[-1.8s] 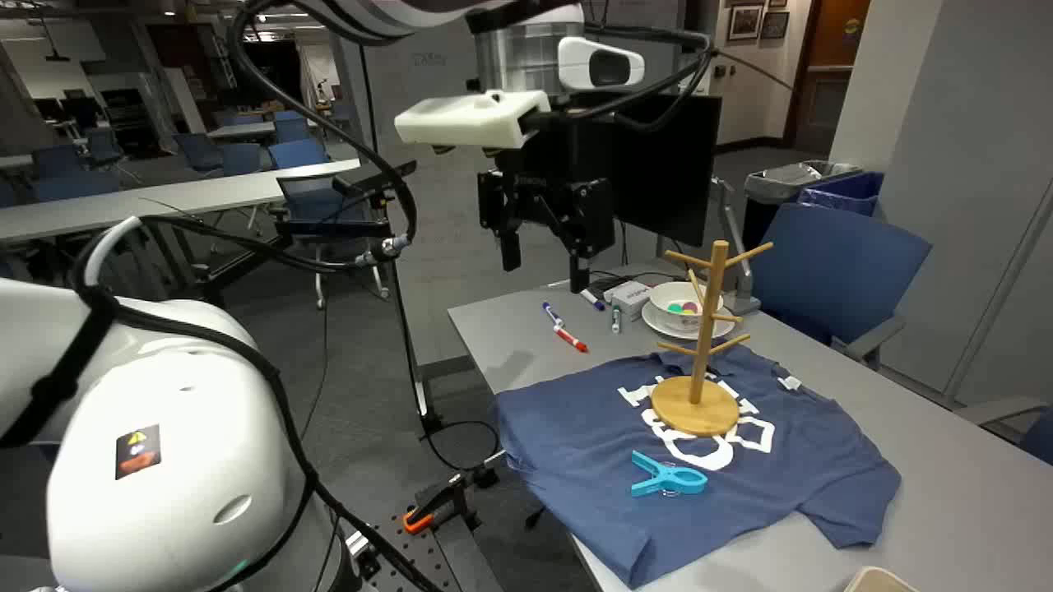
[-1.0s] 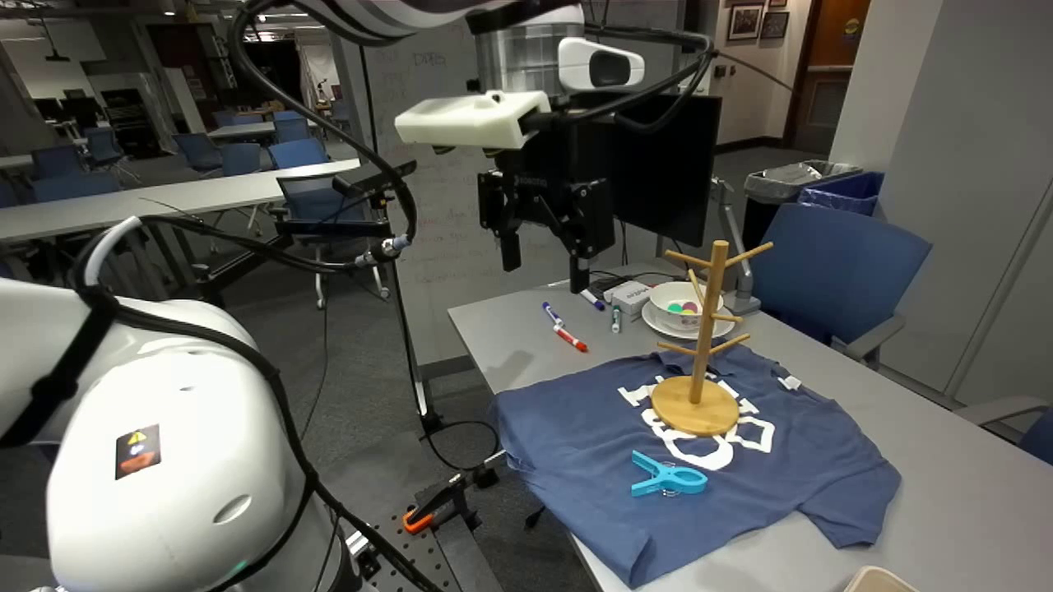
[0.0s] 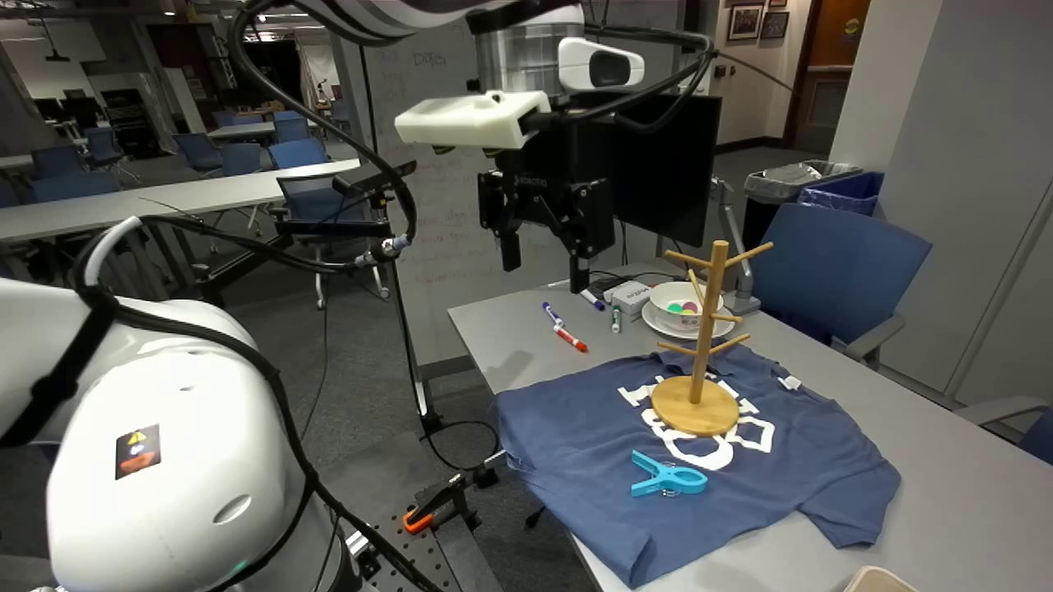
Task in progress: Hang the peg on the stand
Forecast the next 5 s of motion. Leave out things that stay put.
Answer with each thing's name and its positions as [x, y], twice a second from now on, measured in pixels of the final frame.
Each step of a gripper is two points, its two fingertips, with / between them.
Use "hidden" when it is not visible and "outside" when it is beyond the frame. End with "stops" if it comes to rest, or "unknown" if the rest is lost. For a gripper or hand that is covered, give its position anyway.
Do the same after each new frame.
gripper: [581, 288]/[518, 270] [581, 288]/[518, 270] [581, 288]/[518, 270] [581, 288]/[518, 270] [581, 288]/[518, 270] [581, 288]/[518, 270] [600, 307]/[543, 285] [638, 349]/[593, 318] [664, 402]/[631, 360] [665, 402]/[631, 360] [658, 410]/[627, 370]

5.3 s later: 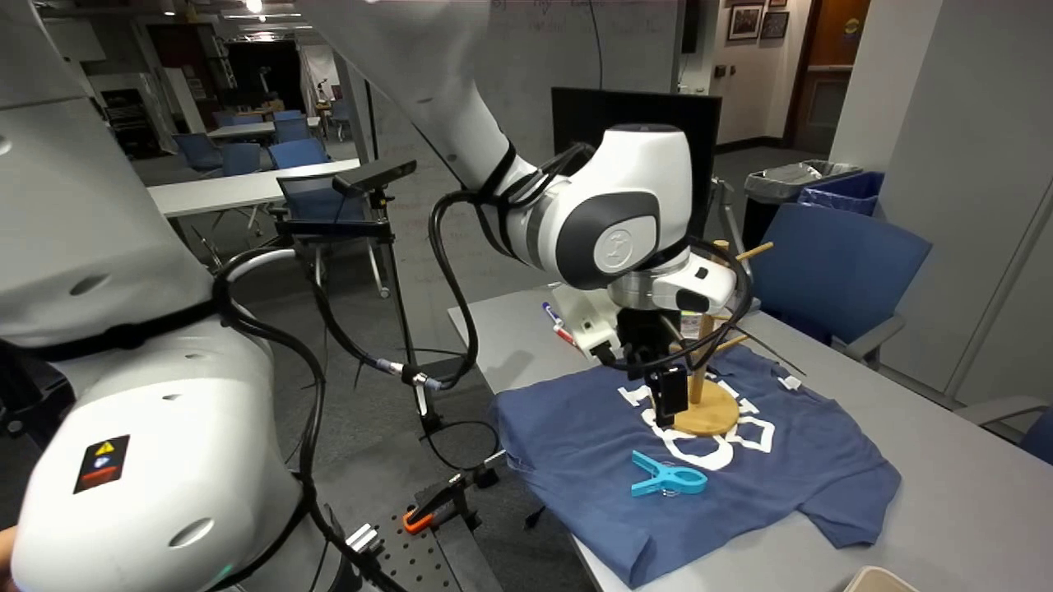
blue plastic peg: [668, 477] [668, 477] [668, 477] [668, 477] [668, 477] [668, 477] [669, 478] [669, 478] [659, 470] [649, 460] [640, 434]
gripper: [665, 423]/[637, 381] [680, 459]/[659, 414] [663, 460]/[650, 416] [654, 470]/[643, 427] [657, 477]/[647, 434] [659, 494]/[650, 450] [667, 500]/[658, 456] [667, 500]/[661, 470] [666, 496]/[661, 467] [646, 481]/[638, 452] [646, 446]/[632, 418]

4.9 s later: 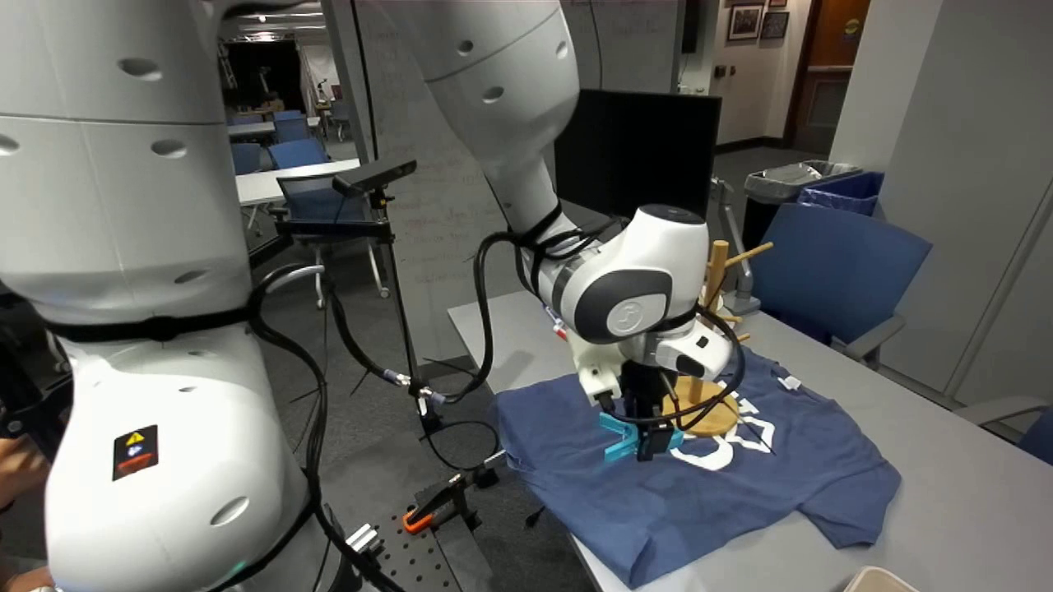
blue plastic peg: [640, 437] [640, 424] [661, 423] [707, 390] [734, 366] [739, 357] [742, 342] [736, 332] [737, 332] [740, 324] [735, 317]
gripper: [644, 458]/[631, 429] [644, 446]/[630, 418] [668, 442]/[652, 413] [744, 416]/[721, 386] [756, 379]/[731, 349] [754, 380]/[729, 350] [758, 360]/[737, 327] [745, 348]/[727, 315] [743, 361]/[728, 327] [751, 346]/[734, 313] [744, 339]/[727, 306]

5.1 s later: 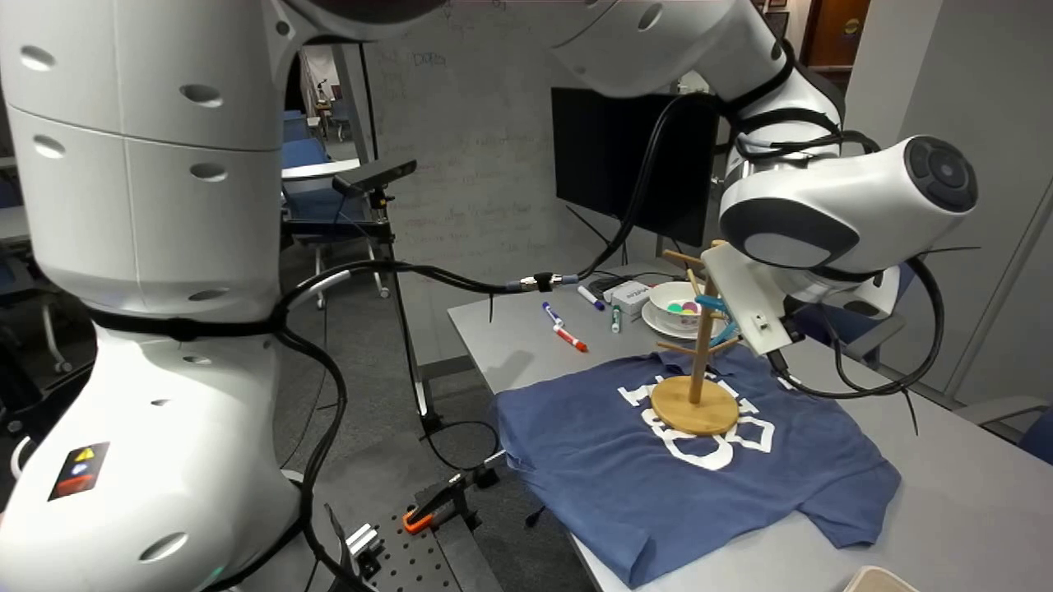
blue plastic peg: [734, 316] [726, 318] [720, 320] [715, 323] [714, 324] [715, 324] [715, 323] [718, 326] [719, 332] [715, 337] [709, 344]
gripper: [743, 338]/[726, 306] [736, 340]/[719, 308] [719, 341]/[702, 309] [717, 344]/[700, 311] [722, 349]/[705, 317] [722, 346]/[705, 315] [721, 345]/[704, 313] [721, 348]/[701, 312] [722, 360]/[697, 312] [727, 363]/[696, 317] [718, 339]/[680, 298]

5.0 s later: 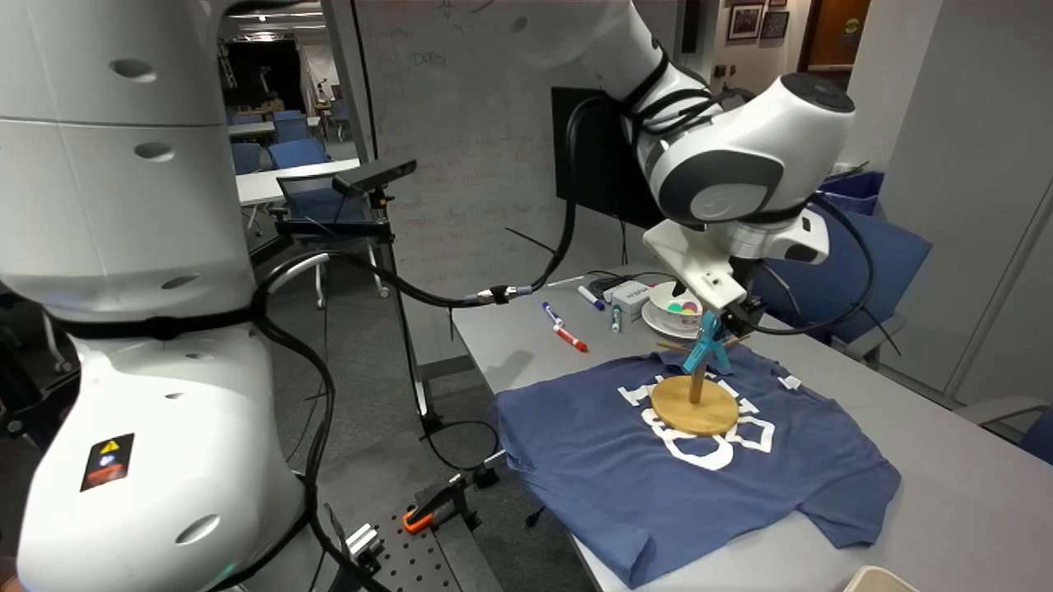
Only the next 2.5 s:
gripper: [718, 339]/[680, 298] [710, 311]/[666, 278] [697, 281]/[648, 256] [684, 264]/[634, 243] [670, 257]/[621, 236] [669, 258]/[620, 237]

